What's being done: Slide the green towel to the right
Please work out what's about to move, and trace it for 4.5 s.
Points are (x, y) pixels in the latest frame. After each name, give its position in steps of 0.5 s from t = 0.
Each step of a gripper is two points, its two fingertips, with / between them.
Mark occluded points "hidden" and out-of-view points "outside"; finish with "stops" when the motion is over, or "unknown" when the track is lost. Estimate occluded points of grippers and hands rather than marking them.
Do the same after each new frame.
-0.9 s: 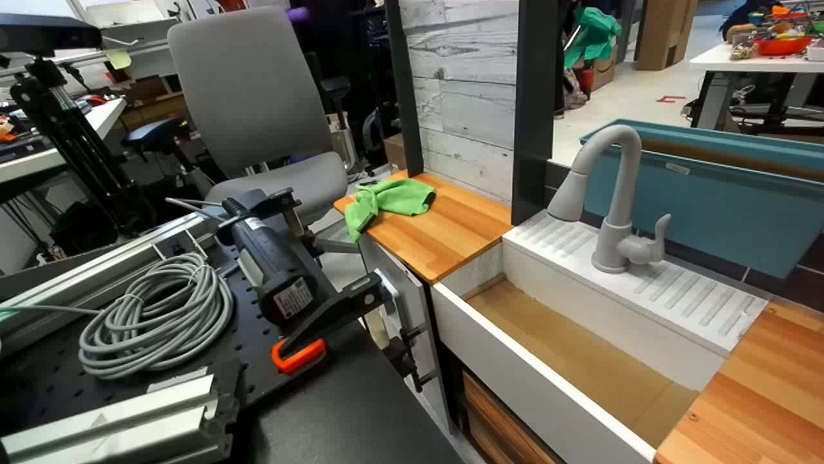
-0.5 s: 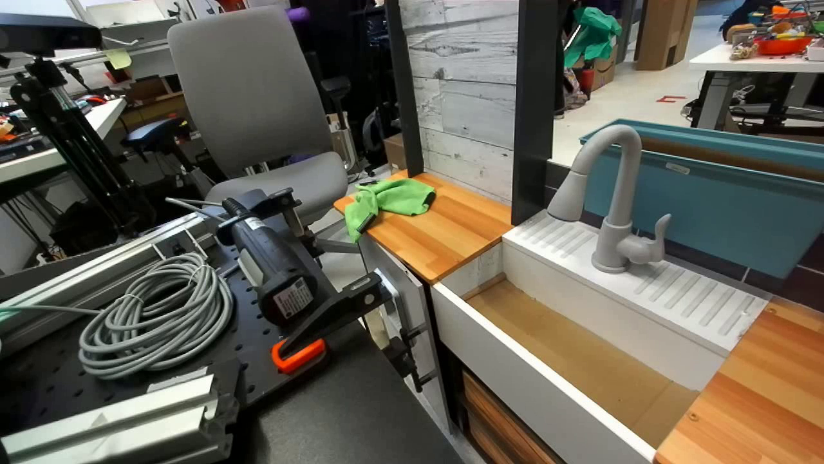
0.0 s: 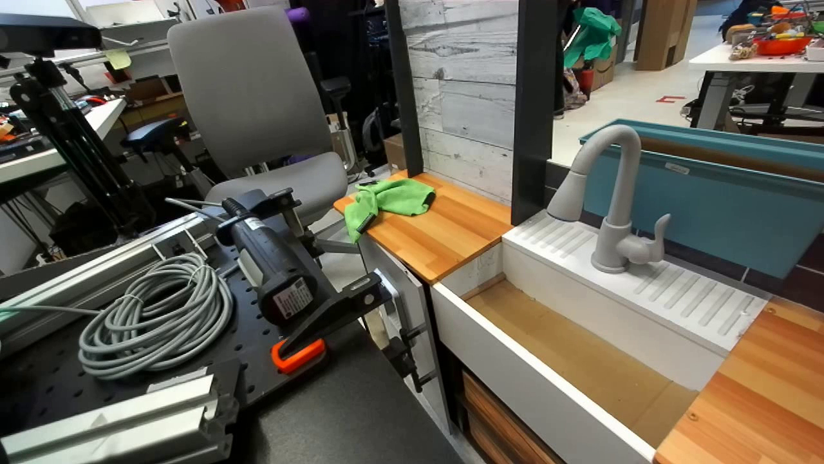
green towel: (385, 204) (385, 204) (385, 204) (385, 204) (385, 204) (385, 204) (385, 204) (392, 206) (409, 213) (426, 220)
gripper: outside (360, 40)/(328, 59) (363, 125)/(335, 130) (373, 130)/(345, 134) (376, 151)/(351, 148) (367, 181)/(345, 173) (384, 192)/(362, 184) (402, 200)/(380, 192) (416, 203)/(394, 193) (444, 220)/(422, 207)

